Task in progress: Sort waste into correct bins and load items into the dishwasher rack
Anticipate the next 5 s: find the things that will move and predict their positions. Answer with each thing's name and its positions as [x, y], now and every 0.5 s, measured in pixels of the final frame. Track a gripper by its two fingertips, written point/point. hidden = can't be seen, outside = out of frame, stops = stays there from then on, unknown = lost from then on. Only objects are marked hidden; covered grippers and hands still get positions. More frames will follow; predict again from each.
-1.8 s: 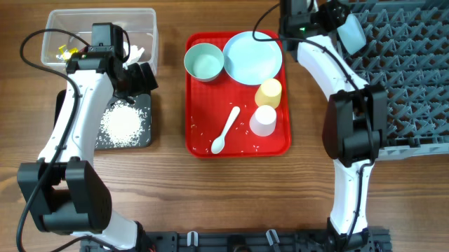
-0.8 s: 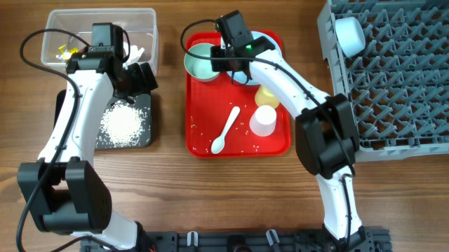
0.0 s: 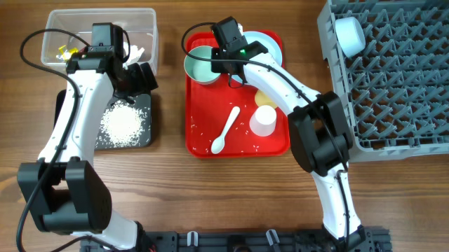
green bowl: [203, 65] [274, 63] [344, 61] [396, 60] [417, 29] [409, 20] [394, 14] [398, 17] [396, 16] hidden [392, 18]
robot's right gripper: [223, 60]/[223, 60] [236, 31]/[237, 31] [353, 15]/[354, 15] [401, 68]/[401, 68] [426, 20]/[426, 20] outside outside outside [380, 33]/[412, 26] [400, 5]/[437, 17] [401, 27]/[410, 39]

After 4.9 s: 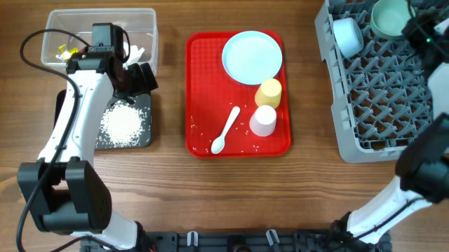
green bowl: [392, 18] [391, 19] [426, 19] [416, 7] [416, 11] [407, 16] [394, 23] [387, 34] [387, 33] [386, 34] [383, 35]
robot's right gripper: [410, 21]/[421, 34] [402, 34]/[403, 34] outside outside [427, 4]/[427, 3] [416, 7]/[416, 6] [396, 12]/[404, 9] [374, 11]/[395, 3] [372, 2]/outside outside [248, 49]/[265, 50]

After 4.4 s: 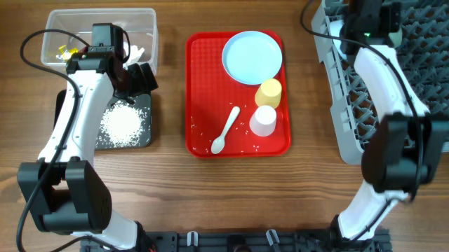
green bowl: [387, 34] [383, 35] [380, 35] stops
light blue plate: [252, 57] [252, 57] [252, 57] [251, 58] [246, 61] hidden hidden hidden hidden [380, 56] [376, 69]
robot's right gripper: [355, 9]/[389, 6] [246, 46]/[265, 46] [260, 64]/[273, 68] [267, 65]/[280, 69] [272, 71]/[272, 71] [292, 24]/[292, 24] [425, 26]/[425, 26] outside [418, 51]/[419, 51] [426, 38]/[427, 37] [407, 47]/[418, 42]

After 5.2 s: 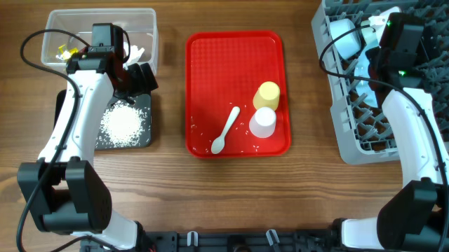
light blue plate: [373, 75] [382, 70] stops
pale pink cup: [262, 122] [262, 122] [262, 122] [261, 124] [258, 128] [259, 129] [260, 137] [261, 137] [275, 134] [308, 127] [340, 119]
robot's right gripper: [391, 52]/[433, 36] [359, 32]/[409, 26] [266, 79]/[302, 75] [252, 96]/[283, 95] [246, 122]/[273, 120] [247, 126]/[274, 125] [250, 124]/[267, 124] [250, 134]/[277, 131] [252, 135]/[273, 133] [256, 135]/[278, 132] [300, 108]/[324, 109]

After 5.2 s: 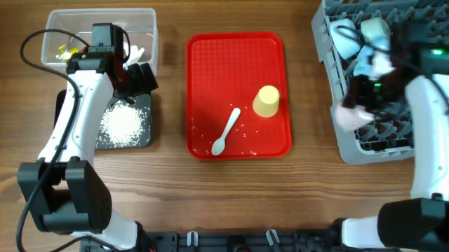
pale pink cup: [353, 116] [377, 124] [378, 128] [373, 136] [372, 138] hidden hidden hidden [372, 138] stops
yellow cup: [266, 102] [266, 102] [266, 102] [266, 102] [266, 102] [266, 102] [266, 102] [272, 107] [276, 109] [334, 99] [426, 116]
robot's right gripper: [342, 104]/[367, 111] [376, 111]/[399, 123] [372, 115]/[397, 129] [368, 113]/[400, 131] [277, 62]/[313, 63] [252, 89]/[283, 89] [255, 100]/[280, 98] [263, 106]/[284, 104] [268, 107]/[290, 104] [329, 96]/[356, 98] [421, 106]/[445, 121]

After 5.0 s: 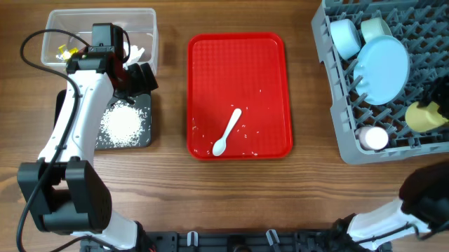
yellow cup: [426, 116] [408, 119] stops
white plastic spoon: [226, 133] [226, 133] [226, 133] [226, 133] [226, 133] [248, 119] [271, 105] [301, 103] [345, 118] [388, 133] [414, 142]
robot's right gripper: [421, 106]/[445, 121] [406, 107]/[439, 130] [354, 78]/[394, 90] [231, 105]/[262, 99] [219, 123]/[240, 114] [237, 135]/[244, 132] [256, 130]/[258, 130] [331, 77]/[333, 78] outside [439, 128]/[439, 131] [434, 117]/[438, 138]

